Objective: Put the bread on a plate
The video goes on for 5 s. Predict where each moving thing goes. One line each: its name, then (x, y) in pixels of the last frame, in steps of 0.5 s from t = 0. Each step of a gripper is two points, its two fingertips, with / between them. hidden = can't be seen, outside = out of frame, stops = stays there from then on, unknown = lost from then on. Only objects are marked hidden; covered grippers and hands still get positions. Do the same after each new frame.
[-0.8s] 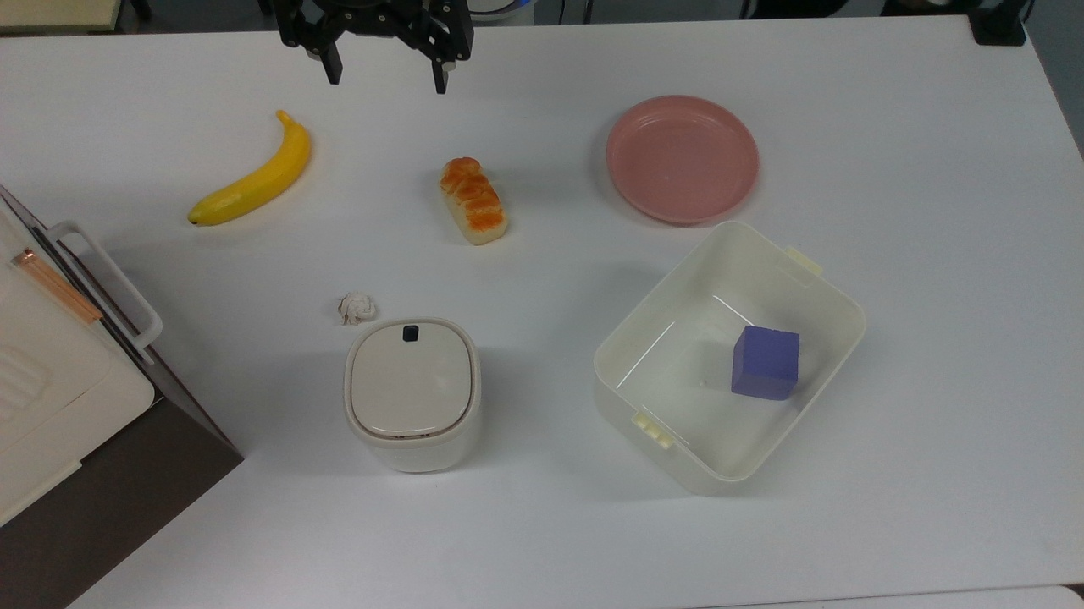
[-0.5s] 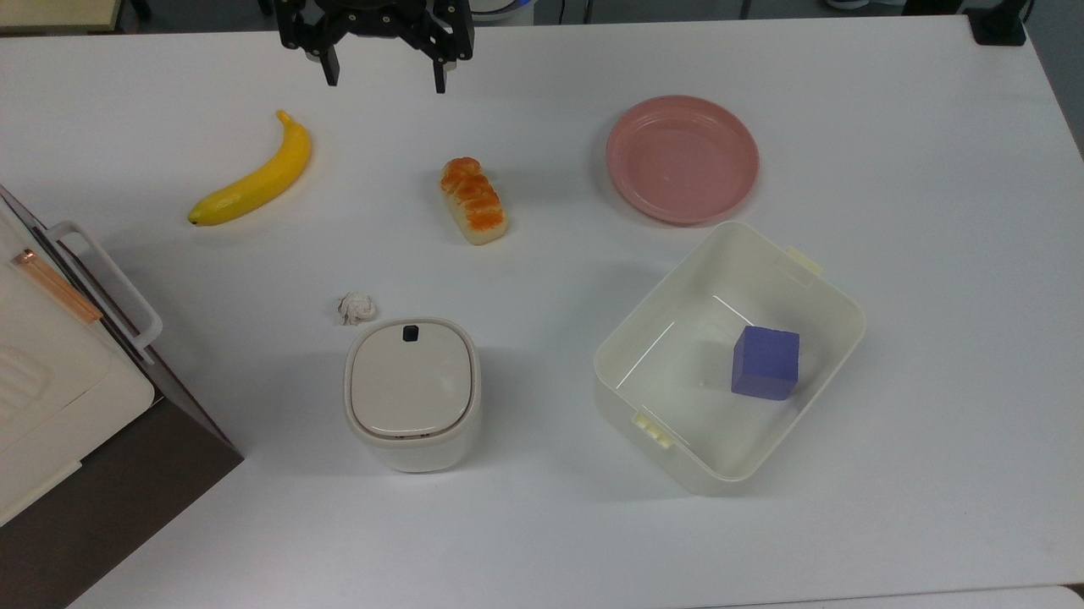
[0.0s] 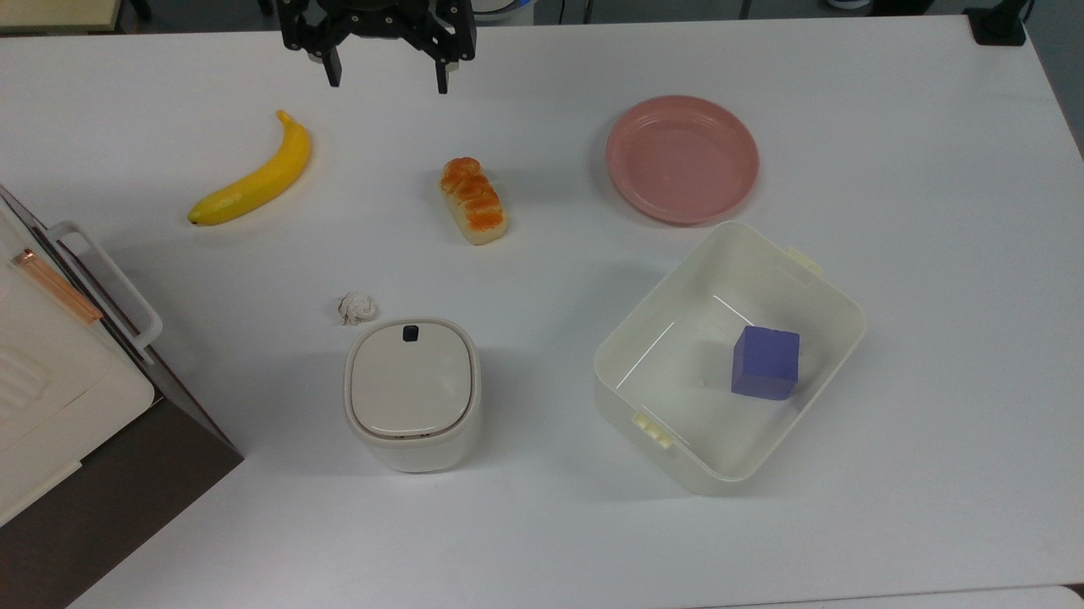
golden bread roll: (474, 200) (474, 200) (474, 200) (474, 200) (474, 200) (467, 199) (475, 192) (587, 98) (658, 103) (663, 142) (667, 173)
gripper: (341, 80)/(438, 86) (363, 97)/(457, 99) (451, 156)/(529, 149) (455, 199)/(524, 196) (451, 205)/(519, 203) (449, 211)/(494, 210) (467, 214)/(474, 214) (601, 113)/(606, 113) (672, 119)/(679, 118) (653, 124)/(707, 117) (490, 129)/(571, 142)

